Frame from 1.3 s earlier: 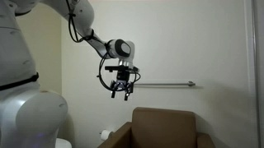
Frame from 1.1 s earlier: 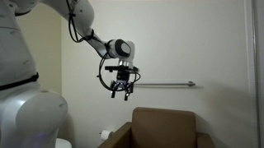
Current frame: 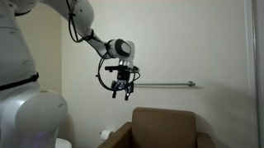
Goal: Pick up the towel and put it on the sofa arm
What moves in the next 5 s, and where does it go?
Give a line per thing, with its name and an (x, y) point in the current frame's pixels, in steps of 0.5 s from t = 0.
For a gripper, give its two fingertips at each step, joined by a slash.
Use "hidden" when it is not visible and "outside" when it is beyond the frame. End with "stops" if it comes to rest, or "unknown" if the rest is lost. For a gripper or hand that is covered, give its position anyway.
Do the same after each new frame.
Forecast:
gripper: (126, 100)/(114, 98) (123, 68)/(115, 69) (123, 67)/(115, 68) (123, 67)/(115, 68) (123, 67)/(115, 68) (130, 68)/(122, 69) (165, 83)/(155, 81) (177, 97)/(167, 93) (180, 103)/(170, 100) (194, 132)/(184, 125) (191, 140)/(182, 134)

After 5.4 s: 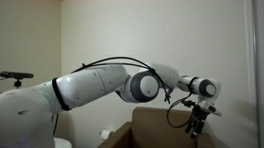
grey towel: hidden hidden hidden hidden hidden hidden (196, 146) (197, 143) (196, 139) (196, 141) (197, 144)
gripper: (192, 139)/(187, 134) (194, 133)/(193, 129) (196, 138)/(196, 133) outside outside outside (196, 144)/(195, 143) (189, 135)/(188, 134) (186, 129)/(185, 127) (186, 134)/(185, 133) (189, 144)/(188, 142)

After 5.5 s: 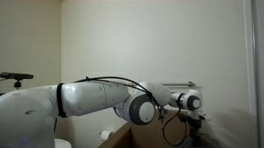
grey towel: (201, 145) (201, 146) hidden hidden hidden hidden hidden hidden hidden (139, 146) (129, 139)
gripper: (195, 146)/(194, 146) outside outside outside outside outside outside outside outside outside (126, 136)/(126, 136)

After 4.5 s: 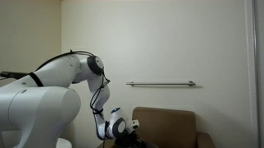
grey towel: (139, 146) (128, 138) (125, 132) (121, 127) (118, 121) (120, 125) (120, 127) stops
gripper: outside (125, 134)/(125, 134) (122, 120)/(122, 120) (119, 117)/(119, 117) (113, 115)/(113, 115) (115, 121)/(115, 121) (118, 127)/(118, 127) (118, 129)/(117, 128) (119, 130)/(116, 125) (121, 128)/(116, 122) (118, 128)/(115, 120)

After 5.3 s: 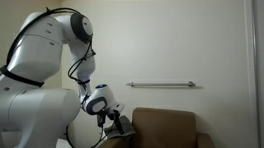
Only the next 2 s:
gripper: (122, 133)/(119, 125) (134, 137)/(130, 129) (148, 135)/(141, 129) (139, 135)/(130, 133) (137, 132)/(127, 133)

